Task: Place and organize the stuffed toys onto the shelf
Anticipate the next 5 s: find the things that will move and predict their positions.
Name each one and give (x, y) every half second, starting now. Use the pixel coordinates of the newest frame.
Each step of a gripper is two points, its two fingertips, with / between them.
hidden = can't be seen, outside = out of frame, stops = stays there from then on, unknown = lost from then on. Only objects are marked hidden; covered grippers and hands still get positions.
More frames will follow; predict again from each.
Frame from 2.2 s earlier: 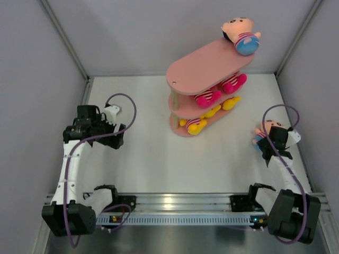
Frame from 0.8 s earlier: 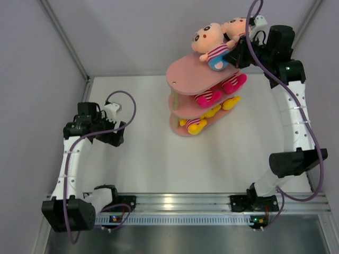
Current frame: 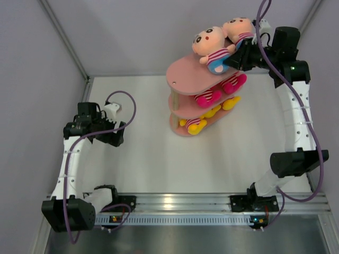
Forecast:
plush doll with striped shirt and blue shorts: hidden hidden hidden hidden hidden hidden hidden hidden (156, 90) (141, 96) (132, 105)
robot's left gripper: (107, 134)/(123, 141) (109, 135)/(124, 141) (123, 117)/(137, 125) (152, 84)/(164, 89) (166, 74)/(177, 79) (173, 79)/(184, 84) (178, 75)/(178, 75) (167, 78)/(167, 78) (151, 85)/(151, 85) (133, 90)/(133, 90) (122, 101)/(122, 101)
robot's right gripper: (223, 62)/(226, 62) (222, 67)/(233, 65) (229, 79)/(243, 74) (233, 92)/(249, 83) (232, 89)/(248, 82) (235, 89)/(251, 83) (237, 91)/(254, 85) (236, 93)/(253, 86) (234, 95)/(251, 87) (203, 108)/(217, 92) (147, 130)/(161, 112)

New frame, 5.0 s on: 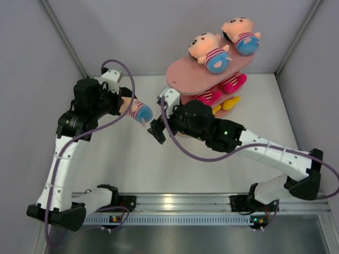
plush doll with striped shirt and blue shorts: (132, 105) (131, 104) (140, 92) (164, 65) (177, 69) (185, 69) (186, 66) (189, 69) (189, 68) (189, 68) (188, 64)
robot's left gripper: (123, 100)/(123, 100) (122, 99)/(122, 99) (115, 99)/(125, 103) (93, 88)/(117, 98) (98, 93)/(121, 103) (99, 94)/(122, 104) (101, 95)/(123, 105) (103, 95)/(125, 106) (129, 76)/(148, 87) (164, 57)/(182, 72) (177, 62)/(177, 62)
robot's right gripper: (148, 129)/(163, 112) (138, 124)/(153, 110) (147, 109)/(148, 109) (170, 80)/(171, 80) (181, 88)/(182, 89) (189, 81)/(193, 87) (191, 75)/(197, 84) (195, 76)/(203, 86) stops

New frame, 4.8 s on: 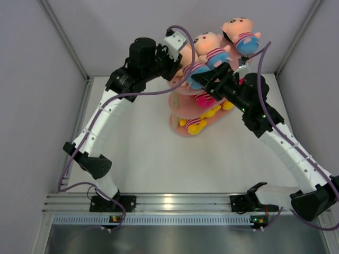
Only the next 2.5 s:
robot's left gripper: (176, 62)/(180, 66) (174, 61)/(174, 61) (170, 56)/(181, 65) (163, 50)/(182, 65) (118, 73)/(140, 87) (101, 122)/(121, 130)
robot's right gripper: (193, 76)/(201, 84) (199, 83)/(210, 90) (217, 76)/(230, 81) (231, 76)/(246, 82) (253, 104)/(269, 115) (256, 118)/(274, 128)

